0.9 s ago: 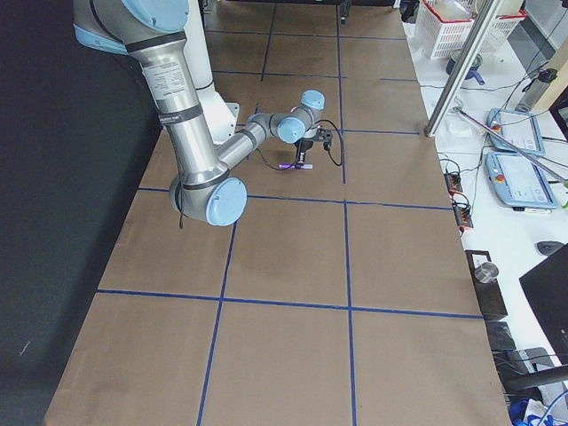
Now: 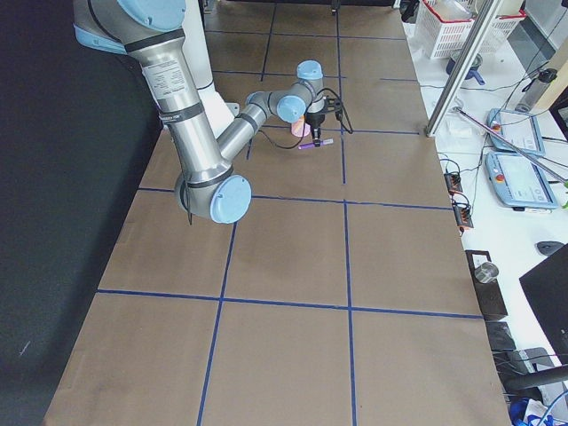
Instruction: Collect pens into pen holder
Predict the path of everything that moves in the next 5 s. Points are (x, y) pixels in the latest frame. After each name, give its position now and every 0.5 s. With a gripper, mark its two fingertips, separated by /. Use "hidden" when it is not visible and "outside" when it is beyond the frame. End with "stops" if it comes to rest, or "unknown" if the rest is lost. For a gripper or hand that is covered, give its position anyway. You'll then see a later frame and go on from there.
purple pen: (316, 144) (325, 110) (318, 100) (312, 95) (308, 108) (306, 113) (304, 117) stops
robot's left gripper: (337, 12)/(333, 18) (335, 11)/(332, 17) (335, 10)/(332, 16) (335, 10)/(332, 16) (335, 10)/(331, 17) (335, 10)/(331, 17) (335, 10)/(331, 17) (335, 10)/(331, 17) (334, 10)/(331, 17) (332, 7)/(329, 14) outside/(319, 4)
robot's right gripper: (317, 143)/(317, 146) (326, 111)/(326, 114) (323, 90)/(324, 93) (313, 93)/(313, 96) (311, 107)/(311, 109) (308, 107)/(309, 113) (309, 101)/(311, 116) (321, 116)/(321, 133) (329, 153)/(333, 171) (337, 210)/(346, 232) (341, 251)/(353, 278)

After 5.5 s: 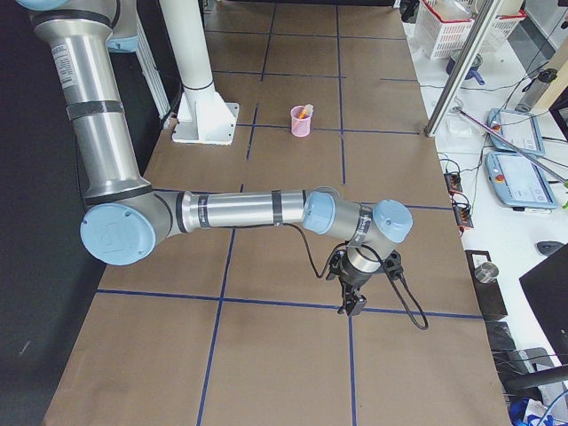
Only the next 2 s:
robot's right gripper: (329, 282)/(340, 312) (318, 310)/(329, 342) (321, 309)/(331, 341) (326, 286)/(334, 317) (326, 272)/(334, 302)

